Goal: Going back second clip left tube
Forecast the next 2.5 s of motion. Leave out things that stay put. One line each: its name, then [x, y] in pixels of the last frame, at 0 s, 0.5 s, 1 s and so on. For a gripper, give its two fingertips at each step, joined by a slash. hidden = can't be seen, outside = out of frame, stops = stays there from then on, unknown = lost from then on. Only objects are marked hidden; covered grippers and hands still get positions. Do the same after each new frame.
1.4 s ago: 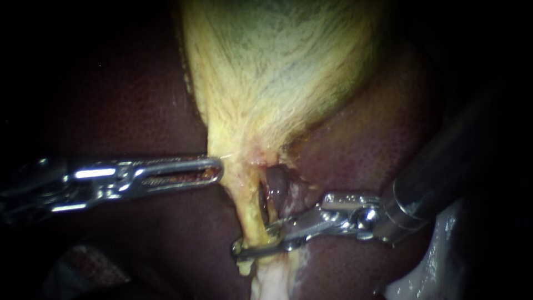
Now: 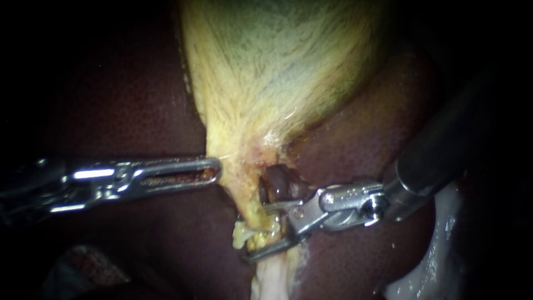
left gripper: [222, 167]/[220, 172] [221, 168]/[219, 173] [221, 168]/[219, 173] [244, 167]/[242, 172] [257, 168]/[256, 172] [261, 168]/[260, 173]
right gripper: [259, 208]/[246, 259] [274, 198]/[279, 245] [311, 180]/[319, 231] [320, 179]/[329, 231] [324, 179]/[334, 232] [325, 179]/[335, 232]

